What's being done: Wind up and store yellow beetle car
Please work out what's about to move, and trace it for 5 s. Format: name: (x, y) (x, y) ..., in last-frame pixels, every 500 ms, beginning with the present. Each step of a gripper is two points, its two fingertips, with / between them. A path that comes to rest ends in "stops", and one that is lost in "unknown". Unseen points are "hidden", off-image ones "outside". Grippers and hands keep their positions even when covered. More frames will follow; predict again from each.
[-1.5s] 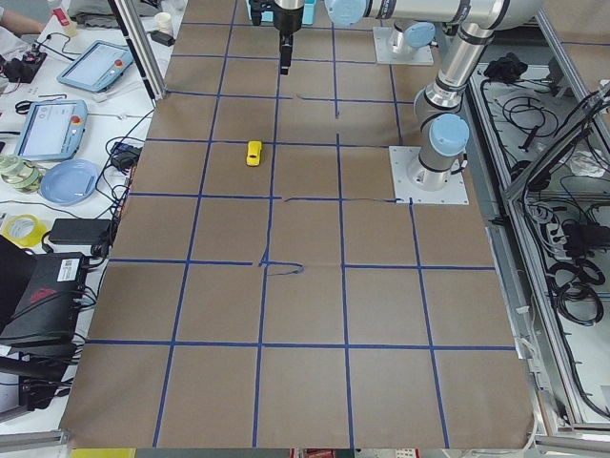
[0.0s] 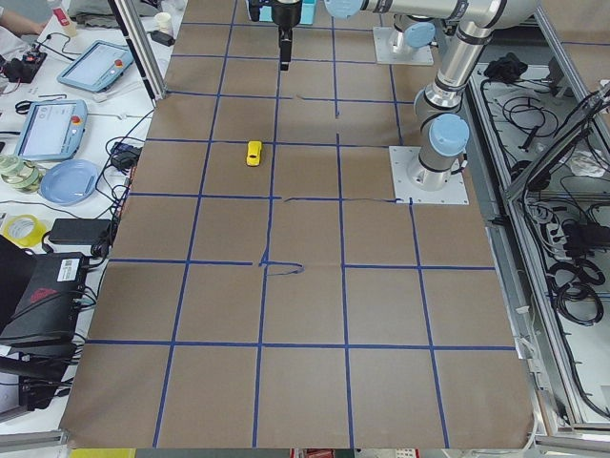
robot's left gripper: (284, 71)/(283, 52) (284, 72)/(284, 52) (269, 89)/(279, 70) (245, 114)/(264, 100) (241, 132)/(263, 127) (241, 142)/(262, 141) (241, 147)/(262, 148) (242, 150)/(259, 151) (246, 152)/(258, 152) (248, 154)/(258, 154) (247, 162)/(258, 161)

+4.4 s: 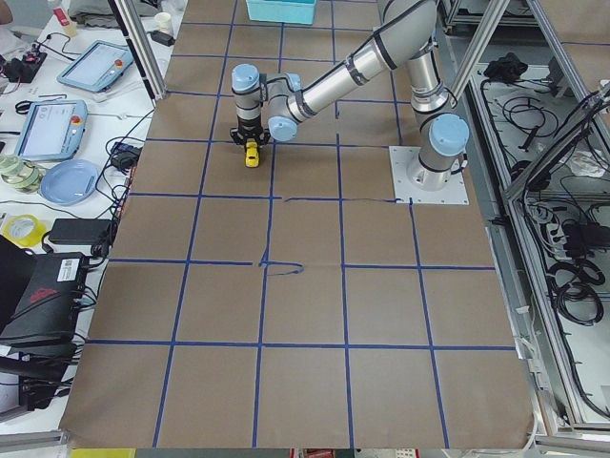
yellow toy beetle car: (252, 155) (251, 163) (251, 169) (251, 175) (251, 179) (251, 182) (251, 183) hidden hidden hidden hidden
robot's left gripper: (248, 153)/(259, 153) (247, 161)/(258, 161) (247, 167)/(258, 167) (248, 172)/(259, 173) (247, 176)/(259, 177) (247, 181)/(258, 182) (247, 185)/(259, 186) (239, 183)/(264, 184) (239, 173)/(263, 172) (242, 138)/(265, 132) (246, 98)/(266, 85)

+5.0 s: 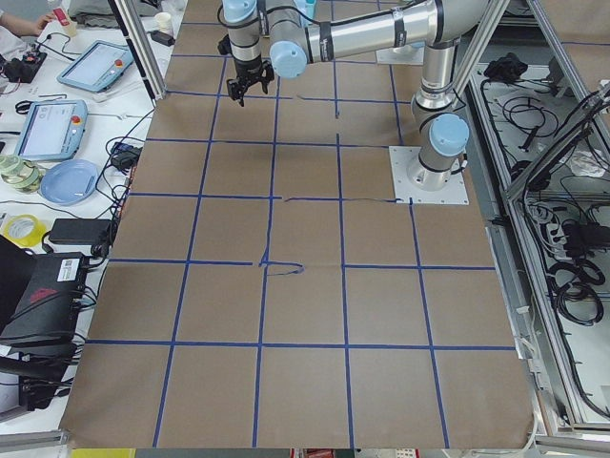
yellow toy beetle car: hidden hidden hidden (268, 29) (268, 29) (268, 29) (268, 29) (268, 29) (266, 23) (264, 16) (262, 9)
robot's left gripper: (246, 100)/(266, 87) (259, 80)/(275, 63) (273, 69)/(283, 50) (277, 70)/(279, 50) (271, 72)/(271, 53) (276, 73)/(275, 54) stops
robot's right gripper: outside outside outside outside (291, 1)/(271, 0) (284, 12)/(265, 11) (275, 23)/(257, 22) (277, 29)/(259, 28) (273, 32)/(262, 31) (270, 29)/(261, 28) (268, 11)/(259, 10)

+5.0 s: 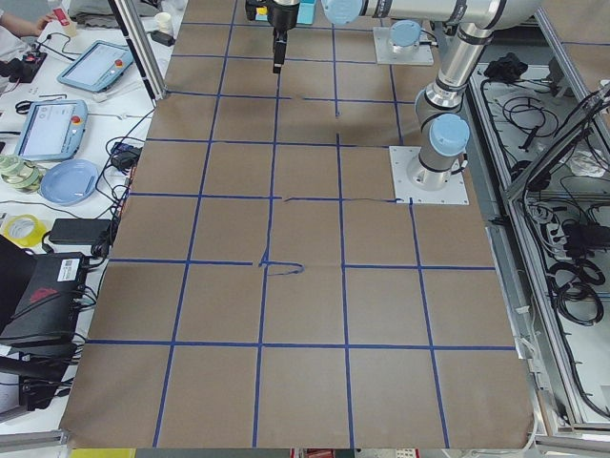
robot's right gripper: (268, 12)/(259, 11) outside outside outside (297, 3)/(289, 2) (299, 5)/(288, 3) (302, 1)/outside outside outside outside outside

